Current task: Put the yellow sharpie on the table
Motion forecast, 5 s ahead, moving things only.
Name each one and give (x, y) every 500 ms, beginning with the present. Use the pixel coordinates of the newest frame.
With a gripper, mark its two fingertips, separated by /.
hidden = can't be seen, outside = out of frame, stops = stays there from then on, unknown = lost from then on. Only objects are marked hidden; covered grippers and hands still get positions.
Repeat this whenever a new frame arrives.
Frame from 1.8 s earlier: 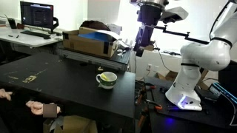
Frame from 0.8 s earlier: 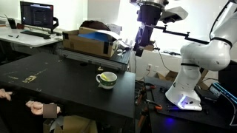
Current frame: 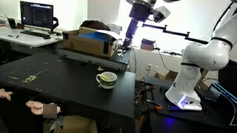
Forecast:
gripper: (126, 45)/(124, 47) (123, 47)/(119, 49) (123, 50)/(119, 54) (119, 54)/(116, 59) (116, 59)/(113, 64) (116, 59)/(113, 65) (114, 62)/(111, 68) (113, 66)/(110, 72) (113, 66)/(110, 71) (112, 67)/(108, 72) (110, 69)/(107, 75)

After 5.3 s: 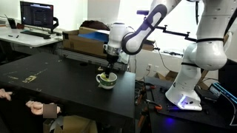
yellow sharpie: (106, 79) (106, 79) (106, 79) (106, 79) (106, 79) (106, 79) (106, 77) (107, 75) (110, 72) (111, 67) (114, 63)
gripper: (110, 72)/(107, 77) (110, 77)/(108, 81) (108, 79)/(107, 82) (108, 77)/(106, 82) (106, 76)/(105, 78) (105, 75)/(104, 77) (104, 74)/(103, 75) (105, 71)/(104, 72) (109, 67)/(108, 68) (110, 61)/(108, 62) (113, 58)/(112, 58)

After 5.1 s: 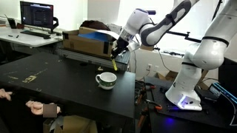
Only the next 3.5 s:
yellow sharpie: (114, 63) (116, 67) (116, 72) (111, 78) stops
gripper: (113, 58)/(112, 58) (116, 61)/(114, 62) (115, 67)/(113, 68) (115, 65)/(109, 67) (116, 61)/(108, 63) (116, 59)/(109, 62) (117, 59)/(111, 62) (117, 59)/(112, 63)

